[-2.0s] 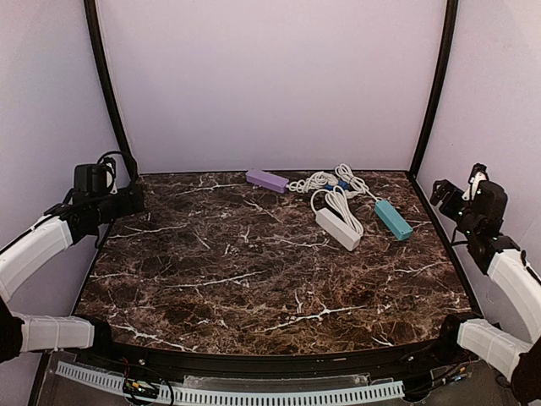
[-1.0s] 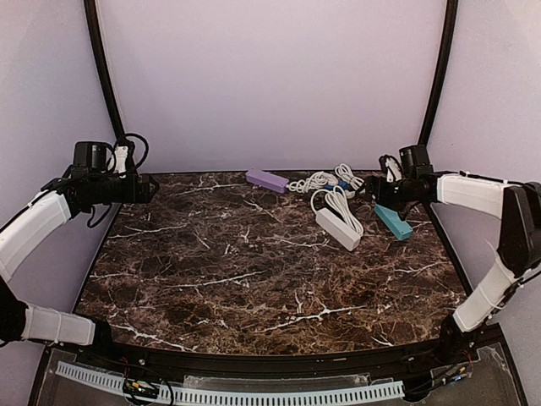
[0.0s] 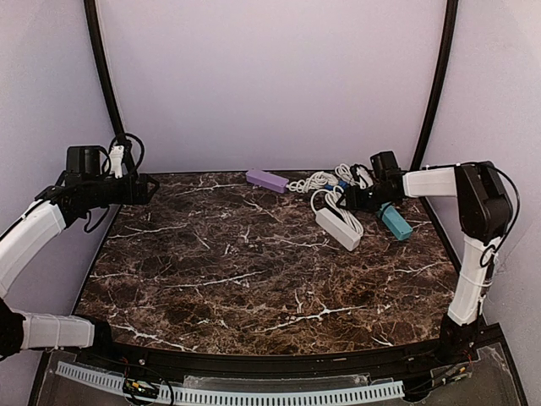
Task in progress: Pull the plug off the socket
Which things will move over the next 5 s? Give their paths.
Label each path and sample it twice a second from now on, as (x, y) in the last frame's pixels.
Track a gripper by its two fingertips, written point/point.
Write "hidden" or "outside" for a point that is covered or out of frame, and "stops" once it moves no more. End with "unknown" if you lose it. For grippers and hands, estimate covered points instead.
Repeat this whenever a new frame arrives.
purple power strip: (267, 180) (267, 180) (267, 180) (268, 181) (275, 191) (273, 196) (273, 196) (273, 196) (267, 197) (262, 201) (262, 201)
white power strip: (337, 229) (337, 229) (334, 232) (320, 253) (280, 296) (257, 309) (257, 309) (257, 309) (252, 310) stops
teal power strip: (393, 220) (393, 220) (395, 225) (402, 239) (390, 265) (381, 274) (381, 274) (380, 274) (369, 277) (360, 282) (360, 282)
dark blue cube socket: (335, 186) (335, 186) (333, 187) (322, 205) (294, 236) hidden (277, 255) (276, 255) (259, 255) (252, 258) (252, 259)
light blue plug: (343, 184) (343, 183) (340, 181) (330, 199) (307, 229) hidden (291, 246) (289, 246) (271, 244) stops
robot's left gripper: (131, 184)/(158, 185) (130, 183)/(158, 184) (130, 183)/(158, 184) (137, 186)/(164, 187) (151, 189)/(177, 192) (161, 192)/(185, 196) (197, 217)/(223, 216) (238, 238)/(264, 232) (232, 235)/(259, 230) (226, 241)/(253, 235) (235, 255)/(263, 249)
robot's right gripper: (337, 205)/(351, 207) (334, 206)/(344, 207) (332, 207)/(334, 207) (317, 224)/(319, 223) (265, 265)/(267, 264) (237, 270)/(255, 257) (283, 230)/(307, 222) (280, 254)/(295, 253) (255, 260)/(269, 255) (266, 248)/(286, 240) (282, 244)/(304, 238)

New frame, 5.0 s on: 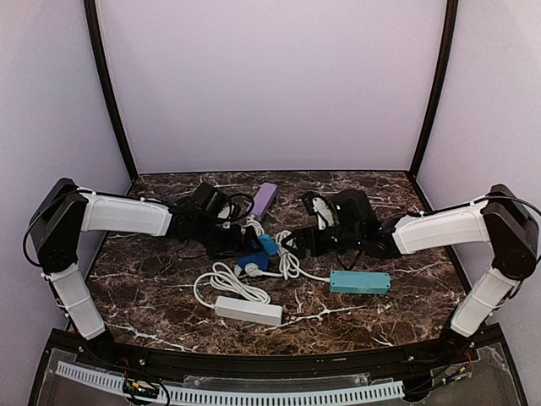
purple power strip: (262, 201) (262, 201) (262, 201) (262, 206) (257, 209) (254, 214) (253, 215) (253, 216) (253, 219) (254, 222) (254, 225)
white power strip: (249, 310) (249, 310) (249, 310) (244, 315) (223, 312) (217, 313) stops
teal power strip: (360, 282) (360, 282) (360, 282) (355, 288) (332, 299) (326, 303) (326, 304) stops
dark blue cube socket: (252, 259) (252, 259) (252, 260) (254, 258) (236, 248) (235, 250) (235, 251) (236, 251) (238, 250) stops
light blue plug: (267, 244) (268, 244) (268, 246) (272, 247) (253, 237) (251, 241) (251, 239) (256, 236) (258, 234) (261, 236) (262, 238)
robot's left gripper: (235, 255)/(262, 249) (241, 256)/(266, 251) (245, 255)/(264, 251) (248, 253)/(265, 252) (236, 238)/(248, 241) (234, 241)/(244, 245) (234, 240)/(244, 245) (237, 240)/(246, 244) (239, 241)/(247, 245) (242, 241)/(248, 246) (243, 244)/(248, 248)
robot's right gripper: (282, 244)/(304, 238) (282, 243)/(304, 237) (282, 242)/(305, 237) (283, 242)/(304, 232) (263, 242)/(284, 229) (250, 243)/(270, 231) (251, 245)/(270, 234) (274, 234)/(288, 230) (268, 236)/(276, 233) (260, 241)/(263, 239) (254, 246)/(256, 245)

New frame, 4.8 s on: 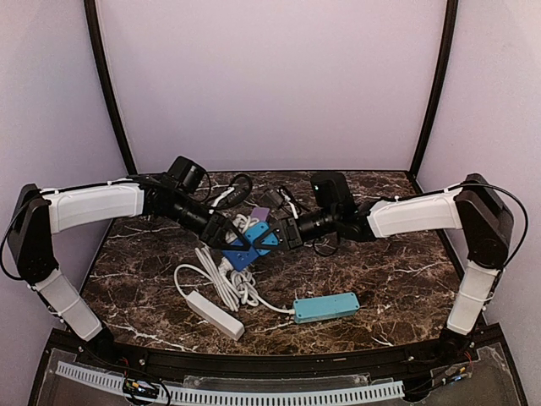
robot's right gripper: (255, 246)/(257, 245) (253, 248)/(254, 248) (253, 246)/(253, 246) (253, 246)/(254, 246) (254, 245)/(255, 244) (258, 244)/(258, 244) (261, 243)/(261, 242) (261, 241)/(263, 239) (261, 240)/(262, 239) (262, 237)/(263, 236) (262, 235)/(263, 234)

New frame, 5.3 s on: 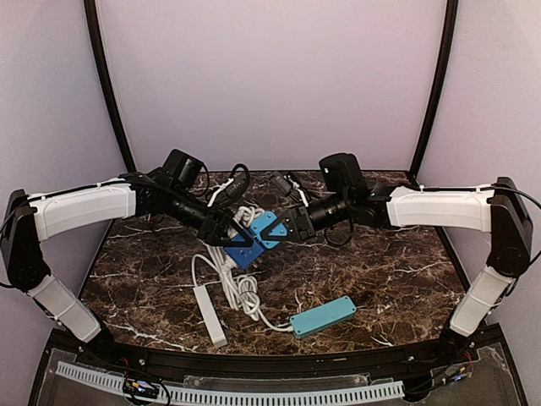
purple power strip: hidden (252, 232) (250, 222) (245, 215) (239, 209) (238, 209) (237, 207) (235, 204) (237, 201) stops
white power strip: (211, 316) (210, 314) (210, 310) (209, 308) (208, 305) (208, 305) (207, 305) (204, 306) stops
teal power strip: (323, 316) (321, 316) (319, 312) (318, 310) (317, 307) (317, 307) (322, 303) (336, 296) (350, 289) (356, 284) (356, 279)
dark blue cube socket: (244, 250) (238, 254) (224, 232) (218, 225) (211, 220) (211, 220) (211, 217) (220, 214) (233, 212) stops
light blue plug: (269, 230) (278, 213) (310, 201) (337, 218) (364, 238) (364, 246) stops
robot's left gripper: (249, 236)/(250, 242) (241, 241)/(245, 247) (225, 221)/(231, 224) (212, 211)/(222, 210) (208, 211)/(220, 210) (207, 211)/(219, 210) (198, 218)/(213, 212) (214, 209)/(227, 198) (228, 211)/(240, 199) (232, 212)/(244, 200) (234, 213)/(245, 200)
robot's right gripper: (263, 236)/(264, 235) (272, 221)/(272, 220) (301, 205)/(304, 206) (354, 231)/(358, 233) (360, 240)/(363, 242) (359, 239)/(373, 246) (350, 211)/(373, 220) (280, 207)/(303, 212) (251, 211)/(273, 213) (236, 215)/(258, 215) (231, 219)/(256, 218)

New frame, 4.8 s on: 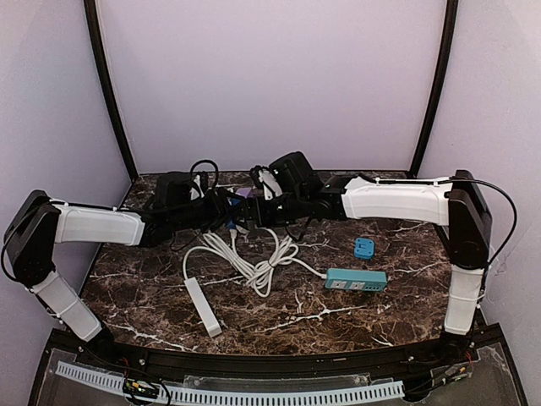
purple power strip: (238, 200) (238, 200) (238, 200) (239, 199) (244, 193) (239, 208) (225, 235) (222, 242) (221, 245) hidden hidden
white power strip: (203, 307) (203, 307) (203, 307) (203, 307) (200, 301) (193, 301) (185, 309) stops
teal power strip: (356, 280) (356, 278) (356, 277) (359, 277) (375, 274) (385, 271) (385, 271) (383, 271) stops
dark blue cube socket: (237, 211) (236, 211) (236, 210) (241, 216) (266, 218) (270, 228) (265, 247) (263, 249) (262, 251) (263, 255) (264, 257)
robot's left gripper: (233, 213)/(245, 200) (234, 212)/(245, 199) (233, 212)/(243, 198) (233, 216)/(248, 195) (221, 216)/(239, 199) (218, 195)/(235, 214) (232, 230)/(239, 257) (242, 241)/(247, 263) (239, 233)/(245, 257) (243, 240)/(247, 264) (242, 247)/(244, 259)
robot's right gripper: (233, 221)/(257, 220) (233, 216)/(256, 216) (234, 214)/(252, 214) (237, 219)/(256, 218) (265, 223)/(282, 222) (269, 233)/(283, 230) (270, 250)/(280, 248) (270, 250)/(280, 248) (268, 252)/(278, 250) stops

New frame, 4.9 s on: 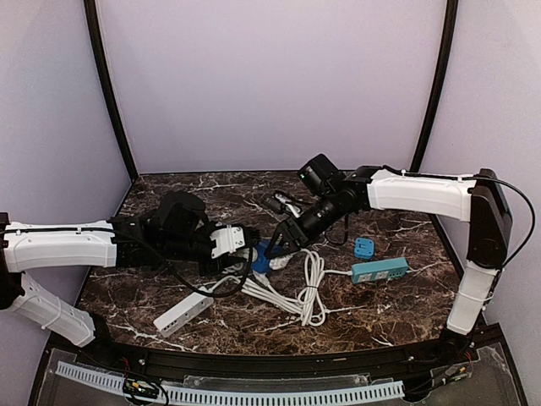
purple power strip: hidden hidden (194, 266) (195, 267) (194, 268) (192, 271) (186, 272) (186, 267) (194, 269) stops
white power strip: (183, 312) (183, 312) (179, 315) (184, 314) (188, 314) (188, 318) (185, 321) (191, 318) (196, 316) stops
teal power strip: (380, 270) (379, 268) (373, 257) (358, 249) (348, 244) hidden hidden hidden hidden hidden hidden
dark blue cube socket: (264, 256) (262, 263) (250, 256) (249, 250) (250, 245) (250, 246) (249, 249) (257, 243) (269, 246) stops
robot's left gripper: (242, 245)/(244, 259) (240, 253)/(242, 264) (234, 251)/(238, 258) (237, 243)/(241, 247) (232, 241)/(236, 242) (232, 244)/(237, 245) (230, 239)/(235, 239) (225, 213)/(244, 222) (232, 226)/(250, 235) (242, 231)/(253, 237) (250, 236)/(252, 239)
robot's right gripper: (266, 256)/(276, 253) (264, 247)/(278, 242) (279, 224)/(298, 223) (264, 239)/(283, 244) (247, 250)/(269, 239) (246, 266)/(267, 245) (248, 261)/(262, 247) (260, 252)/(273, 242) (270, 257)/(284, 247) stops

